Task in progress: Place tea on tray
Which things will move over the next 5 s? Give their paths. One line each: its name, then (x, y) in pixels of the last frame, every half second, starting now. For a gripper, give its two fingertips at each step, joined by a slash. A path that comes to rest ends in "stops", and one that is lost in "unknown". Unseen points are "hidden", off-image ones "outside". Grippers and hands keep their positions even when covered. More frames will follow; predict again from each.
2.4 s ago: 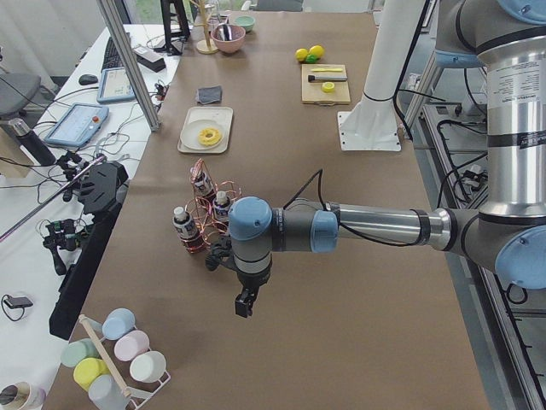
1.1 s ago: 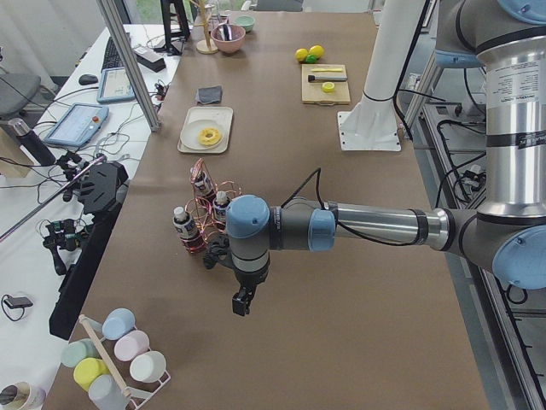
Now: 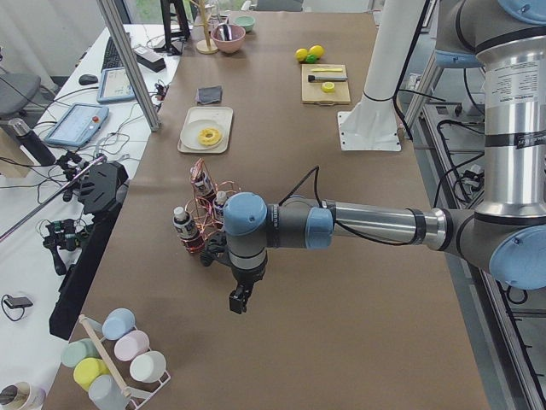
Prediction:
robot's left gripper: (243, 309)/(258, 280) (242, 309)/(258, 280) (235, 300)/(252, 273) (218, 282)/(238, 258) (219, 259)/(237, 236) (227, 242)/(239, 219) (234, 212)/(241, 189) (221, 204)/(227, 183) (217, 208)/(225, 188) (219, 205)/(225, 191) (221, 202)/(224, 195)

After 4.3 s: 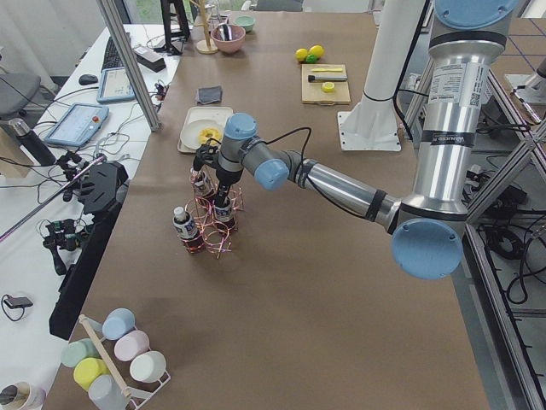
tea bottle with white cap: (224, 214) (224, 214) (226, 204) (229, 189) (231, 173) (243, 151) (259, 127) (270, 113) (277, 108) (279, 110) (279, 114)
robot's left gripper: (218, 207)/(226, 189) (222, 202)/(225, 195) (220, 198)/(223, 191) (215, 175)/(218, 167) (219, 148)/(223, 141) (254, 137)/(256, 130) (265, 112)/(265, 106) (271, 92)/(270, 87) (279, 92)/(278, 87) (282, 97)/(281, 92) (281, 99)/(281, 94)

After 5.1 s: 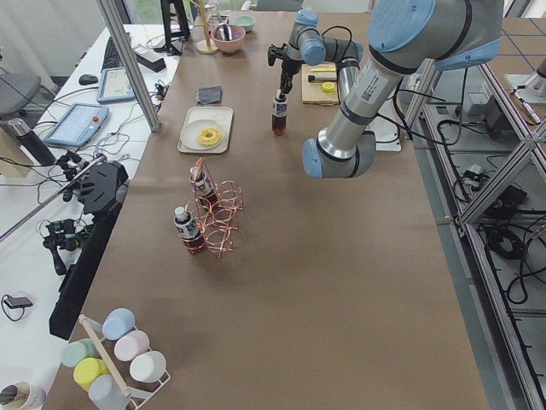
robot's left gripper: (281, 99)/(281, 95) (281, 102)/(280, 94) (276, 94)/(277, 80) (263, 103)/(265, 87) (247, 127)/(250, 111) (238, 161)/(244, 144) (219, 217)/(233, 198) (210, 277)/(229, 252) (223, 305)/(240, 276) (233, 320)/(249, 288) (240, 322)/(254, 290)
robot's right gripper: outside outside outside outside outside outside outside (239, 23)/(239, 17) (246, 52)/(248, 46) (269, 72)/(271, 64) (280, 87)/(281, 77)

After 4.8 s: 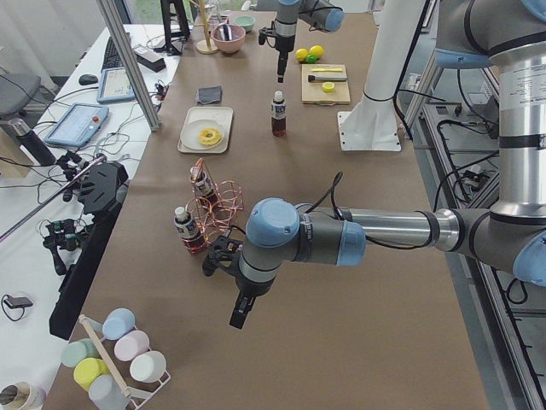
tea bottle with white cap: (278, 115) (278, 115) (278, 115) (278, 115) (275, 113) (262, 103) (249, 94) (232, 93) (215, 93) (201, 93) (207, 99)
robot's left gripper: (238, 322)/(252, 289) (241, 323)/(255, 290) (240, 323)/(254, 290) (239, 322)/(253, 290) (238, 322)/(252, 289) (234, 322)/(249, 289) (227, 318)/(243, 285) (216, 312)/(232, 280) (205, 308)/(223, 277) (197, 307)/(216, 277) (197, 308)/(216, 278)
robot's right gripper: (278, 83)/(280, 73) (279, 94)/(280, 84) (277, 97)/(278, 86) (275, 98)/(276, 88) (274, 97)/(274, 93) (266, 88)/(266, 84) (243, 72)/(244, 68) (206, 63)/(208, 59) (191, 67)/(193, 64) (192, 74)/(193, 71) (197, 79)/(198, 75)

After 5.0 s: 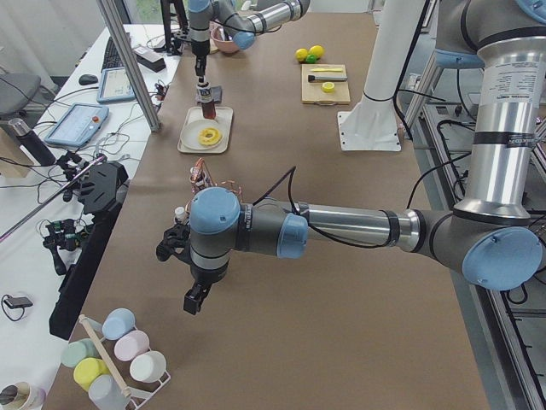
robot's left gripper: (197, 308)/(216, 278) (197, 308)/(216, 278) (196, 308)/(216, 277) (196, 308)/(215, 277) (196, 307)/(215, 277) (196, 307)/(216, 277) (201, 311)/(220, 280) (207, 316)/(225, 285) (211, 320)/(228, 288) (211, 320)/(228, 288) (217, 315)/(233, 283)
robot's right gripper: (197, 79)/(198, 75) (197, 77)/(198, 72) (197, 77)/(198, 73) (198, 79)/(199, 75) (197, 77)/(199, 69) (207, 55)/(210, 46) (238, 43)/(239, 32) (250, 21)/(246, 8) (254, 7)/outside (257, 1)/outside (257, 1)/outside

